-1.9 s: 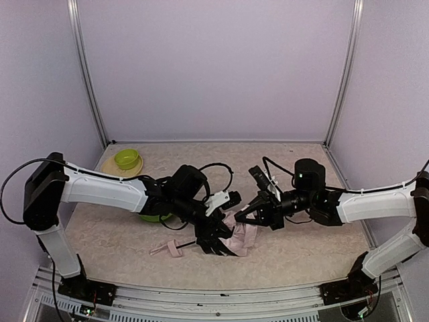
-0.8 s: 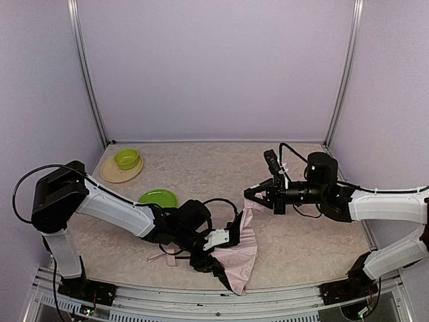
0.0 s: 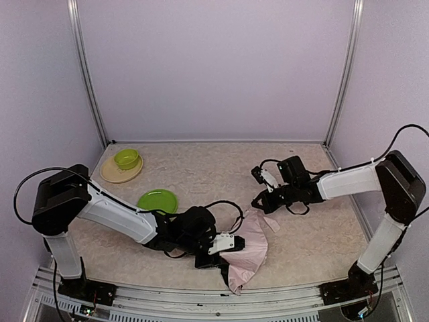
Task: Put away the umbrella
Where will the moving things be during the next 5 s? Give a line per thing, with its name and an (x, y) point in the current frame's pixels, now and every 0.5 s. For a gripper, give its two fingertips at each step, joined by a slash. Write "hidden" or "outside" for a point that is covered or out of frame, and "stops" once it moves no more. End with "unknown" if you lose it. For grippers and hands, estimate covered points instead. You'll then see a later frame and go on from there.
pink folding umbrella: (235, 248) (235, 247) (233, 248) (230, 248) (224, 248) (218, 245) (212, 240) (219, 235) stops
robot's left gripper: (227, 253)/(227, 265) (226, 254)/(226, 261) (226, 253)/(226, 260) (225, 253)/(226, 260) (214, 253)/(214, 259) (209, 248)/(210, 255) (208, 241)/(208, 248) (216, 202)/(219, 238) (228, 205)/(229, 241) (219, 217)/(221, 244) (221, 231)/(222, 238)
robot's right gripper: (254, 204)/(254, 203) (261, 211)/(271, 207) (259, 239)/(260, 210) (245, 264)/(243, 235) (236, 262)/(237, 237) (231, 259)/(229, 232) (227, 243)/(226, 237) (236, 235)/(236, 228) (235, 230)/(234, 223) (236, 231)/(236, 224) (237, 233)/(237, 226)

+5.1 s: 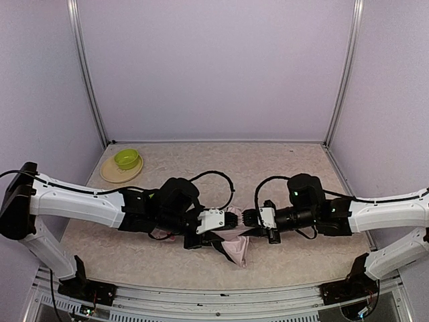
pink folding umbrella: (219, 235) (208, 201) (204, 184) (202, 185) (201, 186) (213, 204) (230, 232) (234, 237) (230, 239) (226, 237) (225, 237)
robot's left gripper: (222, 231)/(222, 238) (205, 204)/(207, 212) (201, 183)/(202, 192) (199, 186)/(199, 195) (175, 158)/(178, 164) (216, 202)/(219, 208) (234, 237)/(235, 243) (236, 242)/(237, 248) (235, 239)/(237, 249) (216, 224)/(221, 251) (223, 218)/(231, 247)
robot's right gripper: (238, 233)/(237, 224) (249, 214)/(252, 182) (217, 220)/(217, 192) (206, 206)/(206, 205) (223, 222)/(223, 222) (214, 226)/(214, 225) (238, 206)/(238, 206) (249, 204)/(249, 204) (238, 206)/(238, 206) stops

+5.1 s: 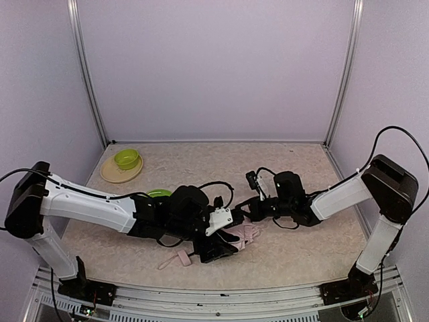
pink folding umbrella: (225, 237) (229, 234) (239, 235) (239, 239) (236, 238) (234, 238) (232, 236) (233, 235) (233, 235) (217, 205) (208, 188)
robot's left gripper: (223, 223)/(231, 252) (219, 237)/(223, 252) (228, 247)/(228, 252) (225, 248)/(225, 255) (210, 223)/(216, 253) (245, 220)/(248, 253) (236, 229)/(237, 258) (233, 234)/(234, 247) (239, 238)/(239, 248) (214, 208)/(216, 216) (194, 177)/(197, 184)
robot's right gripper: (237, 207)/(237, 207) (230, 201)/(230, 201) (219, 188)/(219, 188) (228, 212)/(228, 212) (229, 214)/(229, 214) (228, 213)/(228, 213) (228, 213)/(228, 212) (231, 211)/(231, 211) (254, 191)/(263, 190) (258, 182)/(264, 175) (246, 201)/(248, 186)

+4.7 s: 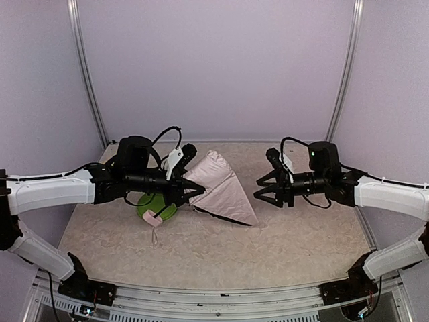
pink folding umbrella: (212, 191) (205, 187) (200, 183) (204, 187) (211, 195) (230, 215) (242, 226) (242, 226) (238, 225) (233, 224) (227, 211)
robot's left gripper: (201, 183)/(204, 190) (192, 174)/(196, 181) (202, 186)/(205, 193) (204, 190)/(207, 198) (207, 193)/(212, 218) (181, 168)/(187, 192) (207, 198)/(209, 228) (219, 210)/(219, 210) (190, 144)/(190, 144) (207, 144)/(207, 144) (241, 193)/(242, 199)
robot's right gripper: (254, 195)/(257, 184) (236, 202)/(239, 191) (205, 192)/(209, 178) (202, 188)/(202, 180) (212, 196)/(211, 190) (244, 227)/(239, 218) (254, 234)/(248, 226) (256, 235)/(249, 227) (252, 228)/(247, 219) (245, 239)/(239, 231) (243, 218)/(236, 207)

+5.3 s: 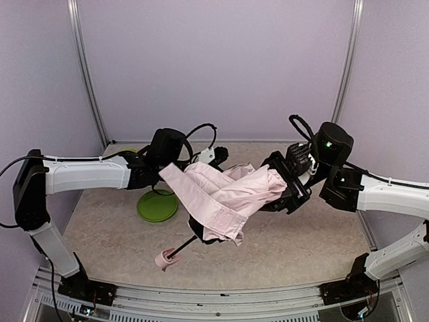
pink folding umbrella: (223, 200) (220, 179) (242, 167) (232, 180) (227, 183) (222, 185) (219, 184) (206, 184) (204, 176) (209, 184) (201, 179)
robot's left gripper: (226, 176)/(229, 194) (171, 163)/(185, 173) (175, 141)/(196, 159) (236, 172)/(249, 207) (233, 168)/(247, 199) (234, 175)/(241, 189) (233, 178)/(239, 190) (216, 176)/(221, 186) (210, 170)/(213, 184) (212, 177)/(212, 194) (213, 176)/(213, 194)
robot's right gripper: (245, 207)/(239, 195) (238, 179)/(236, 172) (255, 165)/(258, 165) (240, 180)/(244, 180) (234, 177)/(236, 176) (228, 177)/(230, 176) (227, 181)/(230, 179) (249, 166)/(253, 159) (257, 194)/(261, 175) (221, 209)/(221, 186) (208, 201)/(208, 200)

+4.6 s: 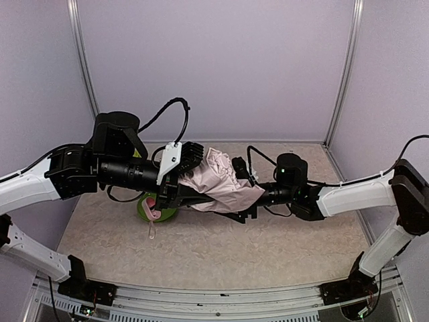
pink folding umbrella: (210, 186) (200, 178) (189, 170) (195, 175) (218, 214) (229, 240) (227, 241) (225, 241) (223, 240) (223, 240) (221, 232)
robot's left gripper: (213, 178)/(213, 195) (211, 176)/(211, 193) (188, 161)/(192, 173) (191, 164)/(199, 172) (228, 211)/(232, 221) (238, 248)/(238, 257) (235, 245)/(235, 254) (235, 241)/(234, 253) (233, 241)/(232, 250) (233, 236)/(232, 251) (221, 222)/(223, 247)
robot's right gripper: (214, 211)/(215, 189) (214, 195)/(214, 195) (242, 185)/(242, 184) (222, 216)/(221, 216) (231, 219)/(231, 219) (243, 232)/(244, 231) (241, 230)/(241, 230) (243, 228)/(244, 228) (237, 229)/(237, 229) (235, 226)/(236, 226) (237, 220)/(237, 220)

